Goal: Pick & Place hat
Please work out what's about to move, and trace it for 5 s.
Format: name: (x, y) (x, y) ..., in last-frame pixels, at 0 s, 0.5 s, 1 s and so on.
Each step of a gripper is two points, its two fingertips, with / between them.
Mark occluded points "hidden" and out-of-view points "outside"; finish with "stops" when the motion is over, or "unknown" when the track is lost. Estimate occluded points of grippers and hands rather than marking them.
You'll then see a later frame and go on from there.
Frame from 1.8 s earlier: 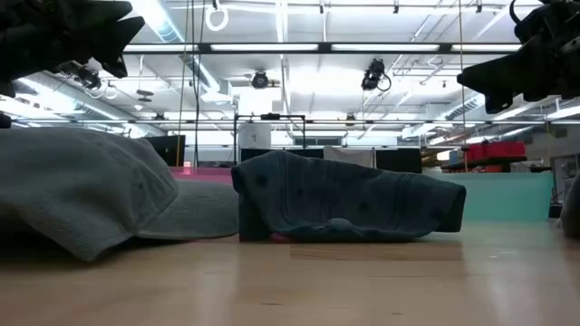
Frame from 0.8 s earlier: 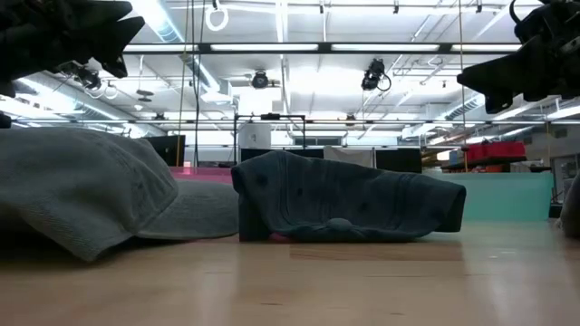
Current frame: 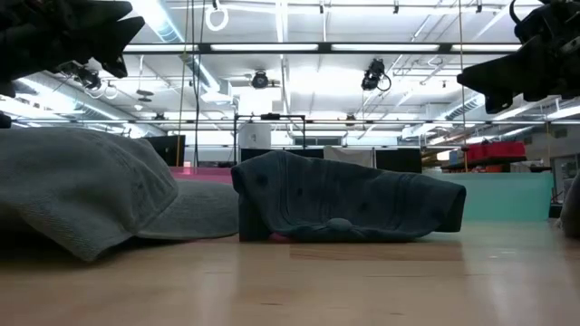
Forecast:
robot's left gripper: (143, 21)/(130, 8) (143, 21)/(130, 8) (143, 21)/(130, 8) (143, 21)/(130, 8) (143, 21)/(130, 8) (143, 21)/(130, 8) (143, 21)/(130, 8) (141, 17)/(129, 3) (142, 18)/(129, 3) (149, 22)/(147, 12) (169, 49)/(163, 38)

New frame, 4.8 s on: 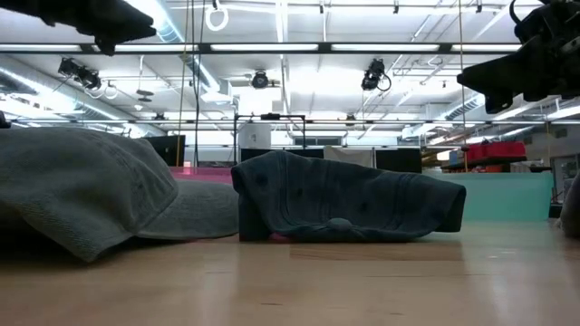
grey baseball cap: (95, 192) (95, 192) (95, 192) (101, 197) (134, 156) (190, 103) (212, 143) (212, 168) (220, 182) (222, 188) (223, 192)
dark blue baseball cap: (344, 199) (344, 199) (344, 199) (348, 199) (355, 199) stops
robot's left gripper: (158, 35)/(155, 25) (157, 82)/(144, 68) (168, 114)/(144, 99) (159, 180)/(128, 171) (164, 125)/(163, 124) (225, 66)/(225, 66) (233, 104)/(233, 104) (232, 142)/(231, 143) (241, 162)/(239, 163) (253, 141)/(247, 141) (244, 58)/(241, 55)
robot's right gripper: (463, 74)/(457, 80) (463, 74)/(457, 79) (463, 74)/(457, 80) (463, 74)/(457, 80) (463, 73)/(458, 81) (462, 74)/(457, 81) (459, 76)/(454, 81) (459, 77)/(454, 81) (460, 76)/(455, 82) (453, 73)/(450, 78) (453, 26)/(448, 38)

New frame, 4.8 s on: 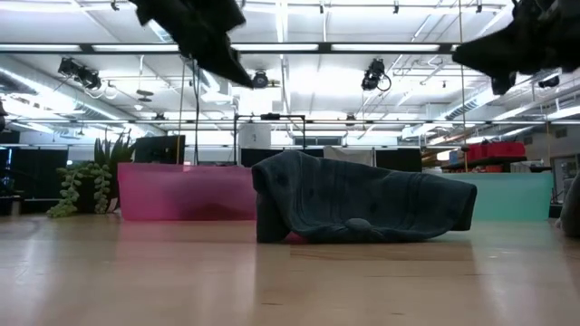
grey baseball cap: (575, 208) (575, 208) (575, 208) (575, 208) (573, 212) (563, 190) (532, 158) (431, 102) (390, 102) (377, 106) (365, 108)
robot's left gripper: (253, 84)/(249, 82) (240, 52)/(237, 49) (240, 53)/(237, 50) (237, 57)/(233, 54) (234, 60)/(230, 58) (234, 60)/(230, 58) (234, 44)/(228, 38) (286, 13)/(275, 1) (348, 44)/(348, 36) (353, 92)/(355, 88) (352, 88)/(352, 88)
robot's right gripper: (456, 50)/(452, 57) (468, 10)/(461, 36) outside outside outside outside outside (436, 79)/(436, 79) (403, 81)/(403, 81) (395, 75)/(395, 75) (391, 74)/(391, 75)

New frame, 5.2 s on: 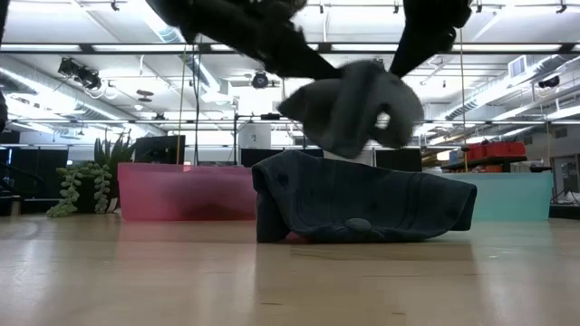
grey baseball cap: (355, 109) (237, 114) (220, 126) (210, 133) (207, 142) (204, 156) (201, 168) stops
dark blue baseball cap: (359, 199) (359, 199) (359, 199) (359, 199) (359, 199) (360, 199) (361, 199) (360, 200) (356, 201) (349, 199) (368, 156)
robot's left gripper: (334, 73)/(334, 73) (235, 80)/(235, 80) (215, 96)/(215, 96) (218, 88)/(218, 88) (224, 125)/(223, 125) (224, 139)/(222, 139) (229, 148)/(222, 147) (229, 64)/(223, 60) (217, 45)/(212, 39) stops
robot's right gripper: (394, 76)/(396, 80) (404, 83)/(408, 88) (403, 83)/(407, 88) (404, 83)/(407, 88) (403, 83)/(406, 87) (401, 82)/(405, 87) (399, 81)/(404, 86) (388, 95)/(390, 103) (371, 174)/(372, 174) (347, 126)/(345, 136) (358, 172)/(358, 172)

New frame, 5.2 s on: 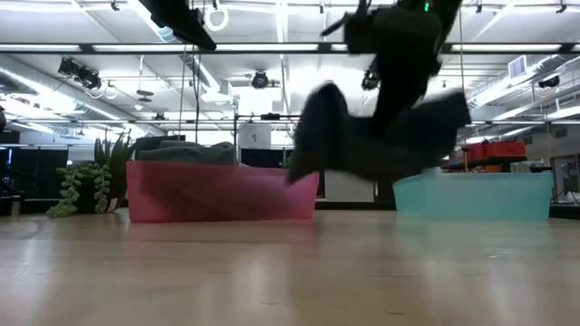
dark blue baseball cap: (376, 138) (451, 101) (464, 156) (467, 163) (459, 164) (433, 165) (438, 177) (444, 188) (449, 194) stops
teal plastic bin: (474, 196) (474, 196) (474, 196) (474, 196) (468, 196) (455, 196) stops
robot's left gripper: (215, 48)/(210, 42) (214, 49)/(209, 43) (214, 49)/(209, 43) (214, 49)/(209, 43) (214, 49)/(209, 42) (212, 51)/(207, 44) (211, 52)/(207, 44) (211, 52)/(207, 44) (211, 52)/(207, 44) (159, 41)/(148, 23) outside
robot's right gripper: (378, 129)/(379, 130) (465, 89)/(466, 89) (466, 145)/(466, 145) (490, 147)/(491, 146) (452, 148)/(453, 147) (439, 149)/(443, 147) (425, 150)/(431, 148) (403, 165)/(404, 165) (417, 165)/(417, 165) (399, 106)/(399, 106) (414, 111)/(415, 111)

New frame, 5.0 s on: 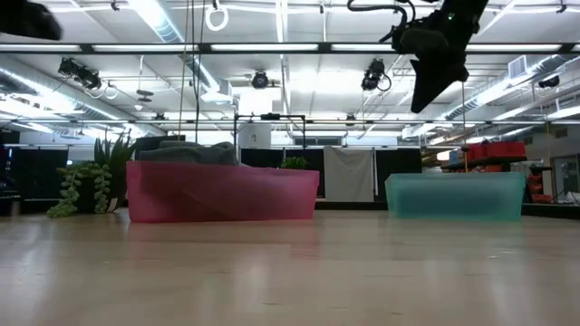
dark blue baseball cap: hidden hidden hidden hidden (71, 114) (219, 76) (320, 104) (332, 121) (344, 138) (347, 129) (350, 121)
robot's left gripper: outside outside outside outside (92, 74)/(91, 74) (257, 62)/(256, 62) (329, 108)/(328, 109) (345, 118)/(345, 119) (347, 113)/(347, 114) (348, 116)/(348, 116) (345, 108)/(345, 109)
robot's right gripper: (414, 111)/(415, 111) (418, 113)/(419, 113) (416, 115)/(416, 115) (413, 114)/(414, 114) (381, 93)/(382, 94) (394, 95)/(396, 100) (392, 96)/(395, 98) (365, 75)/(366, 75) (358, 111)/(360, 108) (362, 117)/(363, 115) (376, 65)/(376, 65)

